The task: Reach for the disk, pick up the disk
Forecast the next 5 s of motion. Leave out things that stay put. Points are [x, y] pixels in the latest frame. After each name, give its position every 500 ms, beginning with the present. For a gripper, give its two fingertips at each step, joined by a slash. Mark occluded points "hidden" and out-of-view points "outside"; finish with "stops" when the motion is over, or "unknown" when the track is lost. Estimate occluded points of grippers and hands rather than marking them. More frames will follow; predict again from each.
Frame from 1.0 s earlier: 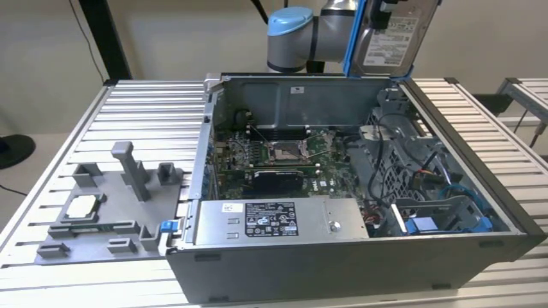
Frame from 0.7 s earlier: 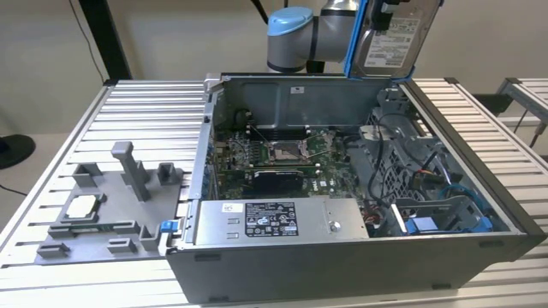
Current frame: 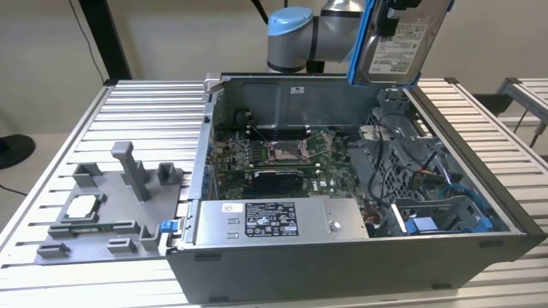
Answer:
hard disk in blue caddy: [400, 31] [404, 34] [407, 37] [410, 41] [414, 44] [417, 47] [425, 53] [433, 60] [441, 66] [449, 72] [456, 78]
gripper: [385, 30]/[385, 30] [389, 34]/[389, 34] [392, 39]/[392, 39] [395, 42]/[395, 42] [397, 45]/[397, 45] [400, 48]/[400, 48] [405, 55]/[405, 55] [412, 63]/[412, 63] [417, 71]/[417, 71] [423, 78]/[423, 78] [428, 85]/[428, 85]

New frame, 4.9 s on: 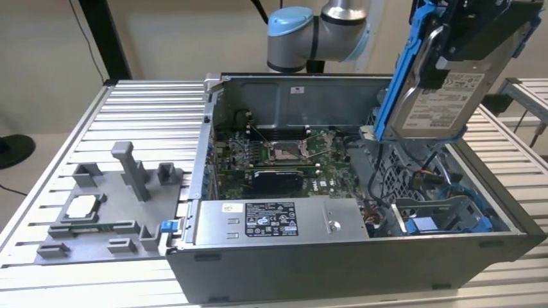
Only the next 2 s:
hard disk in blue caddy: [455, 77] [461, 82] [469, 89] [480, 97] [490, 104]
gripper: [427, 83]/[427, 83] [432, 90]/[432, 90] [439, 97]/[439, 97] [454, 104]/[454, 104] [461, 114]/[461, 114]

